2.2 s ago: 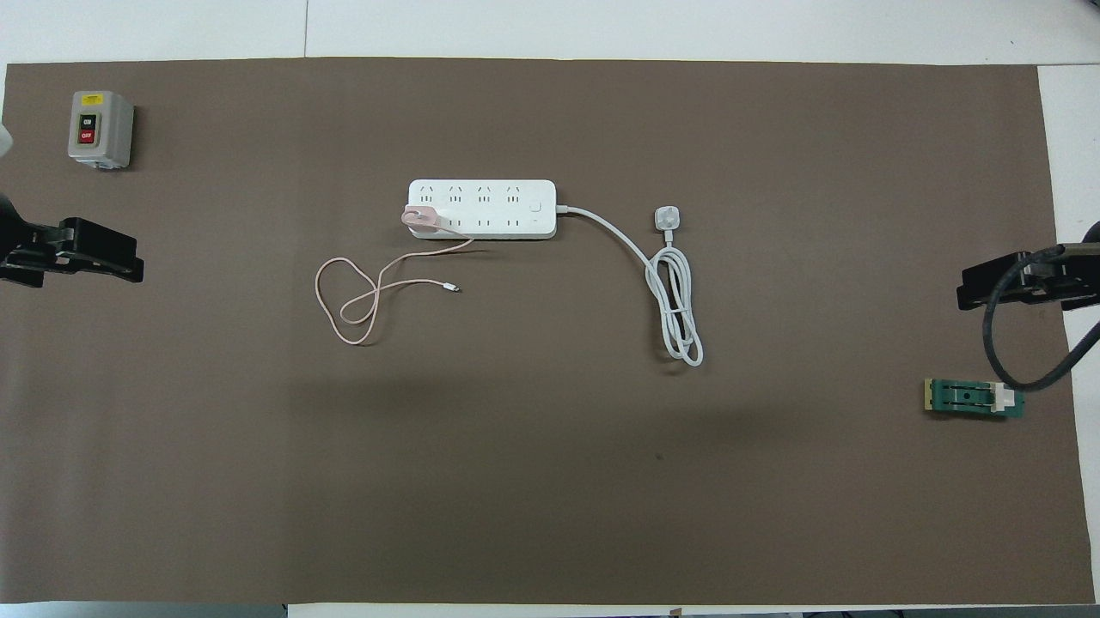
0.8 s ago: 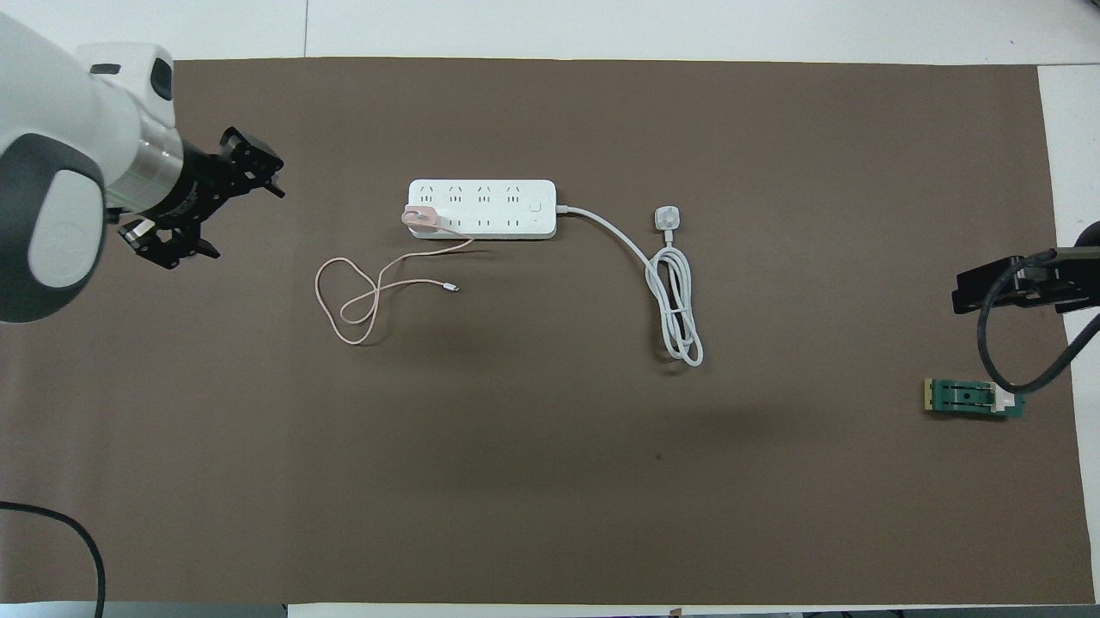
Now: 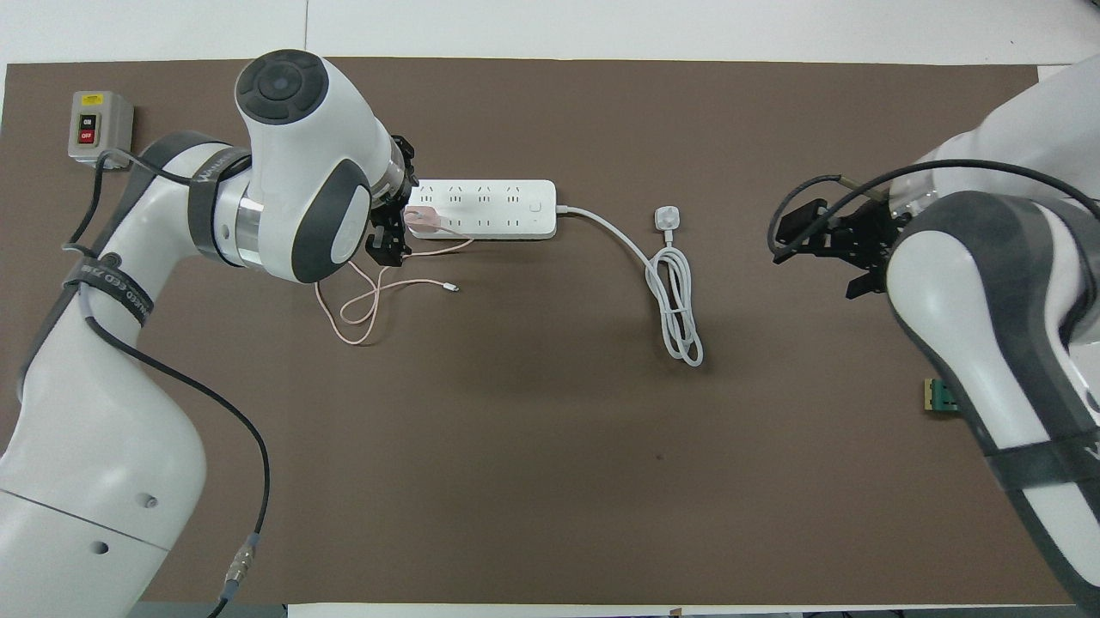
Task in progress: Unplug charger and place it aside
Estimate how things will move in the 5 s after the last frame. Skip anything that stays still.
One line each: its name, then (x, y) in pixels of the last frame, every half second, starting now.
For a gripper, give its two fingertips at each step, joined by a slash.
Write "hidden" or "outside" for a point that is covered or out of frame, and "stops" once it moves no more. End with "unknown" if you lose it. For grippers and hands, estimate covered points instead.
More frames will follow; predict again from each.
pink charger with cable: (419, 216) (419, 216) (419, 216) (419, 216) (419, 216) (419, 216) (419, 216) (417, 213) (397, 209) (328, 236) (235, 281)
robot's left gripper: (411, 185)/(405, 247) (420, 186)/(417, 246) (420, 186)/(416, 246) (422, 191)/(419, 242) (423, 207)/(422, 226) (422, 207)/(421, 226) (422, 207)/(421, 226) (422, 206)/(420, 226) (386, 184)/(384, 206) (345, 219)/(330, 235) (248, 272)/(225, 280)
robot's right gripper: (835, 287)/(770, 254) (668, 275)/(630, 219) (575, 273)/(556, 212) (549, 245)/(541, 186) (543, 236)/(536, 180) stops

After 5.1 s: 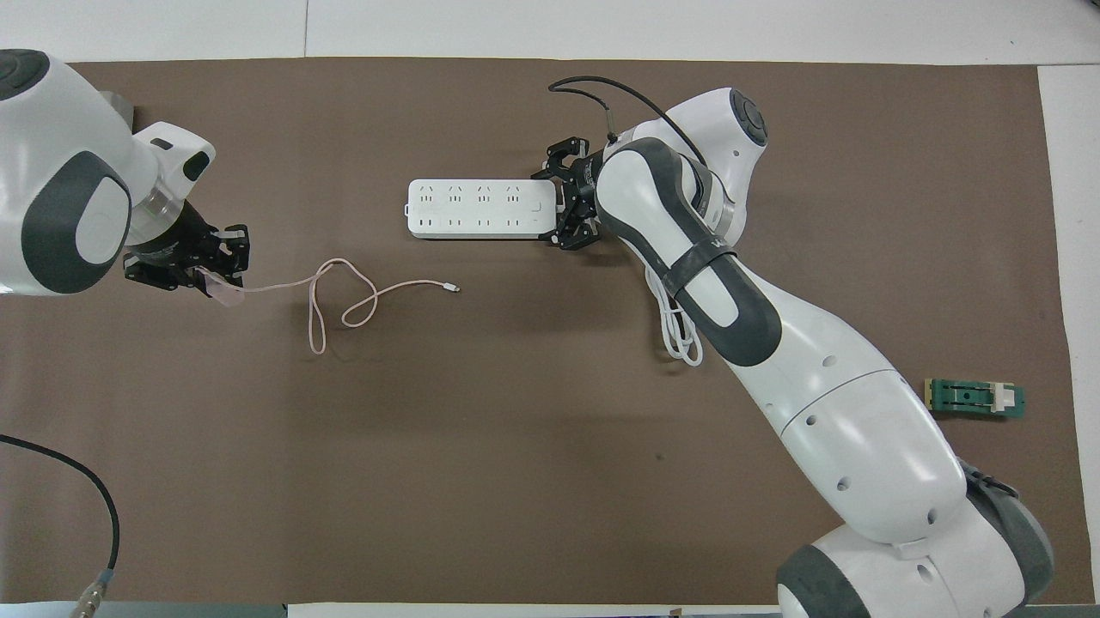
pink charger with cable: (220, 288) (187, 304) (164, 311) (156, 324) (163, 338) stops
robot's left gripper: (235, 281)/(212, 287) (198, 301)/(174, 305) (152, 301)/(87, 314) (86, 278)/(12, 295) (27, 265)/outside (62, 274)/outside (85, 250)/outside (144, 261)/(55, 276) (175, 290)/(85, 294) (168, 309)/(75, 310) (171, 306)/(78, 305)
robot's right gripper: (543, 234)/(536, 182) (546, 231)/(538, 174) (591, 198)/(584, 133) (718, 192)/(686, 127) (883, 188)/(815, 157) (1015, 188)/(928, 189) (1075, 216)/(978, 221) (1080, 254)/(982, 259) (1074, 264)/(977, 270) stops

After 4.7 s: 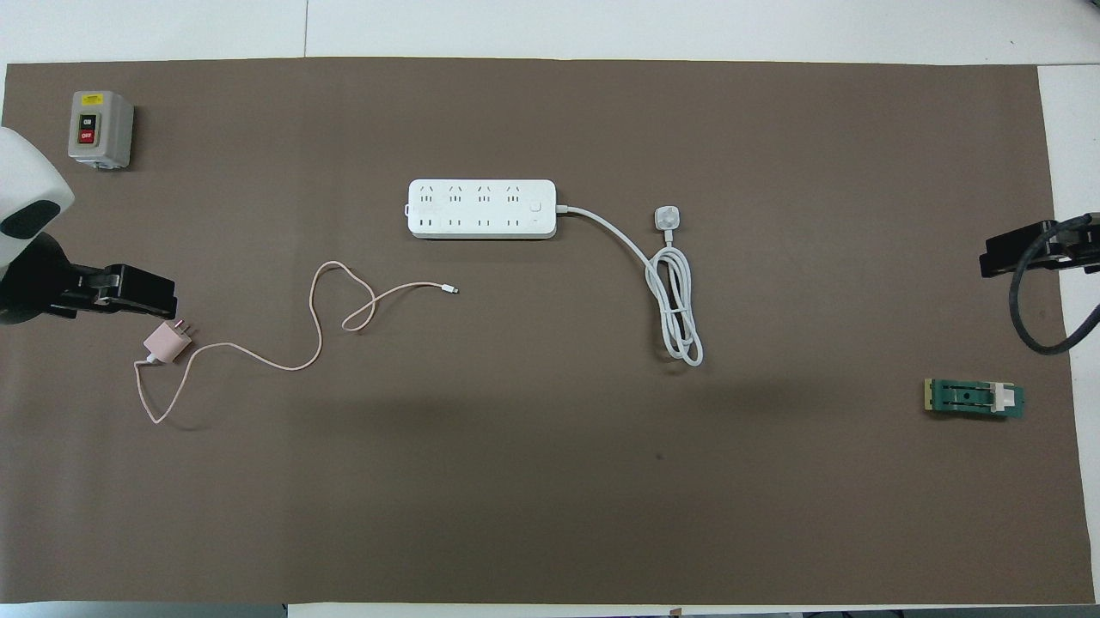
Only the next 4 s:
robot's left gripper: (164, 307)/(71, 308) (185, 306)/(93, 303) (190, 299)/(100, 296) (192, 298)/(102, 295) (189, 294)/(98, 291) (185, 286)/(93, 284) (187, 281)/(97, 278) (187, 279)/(96, 276) (176, 268)/(83, 266)

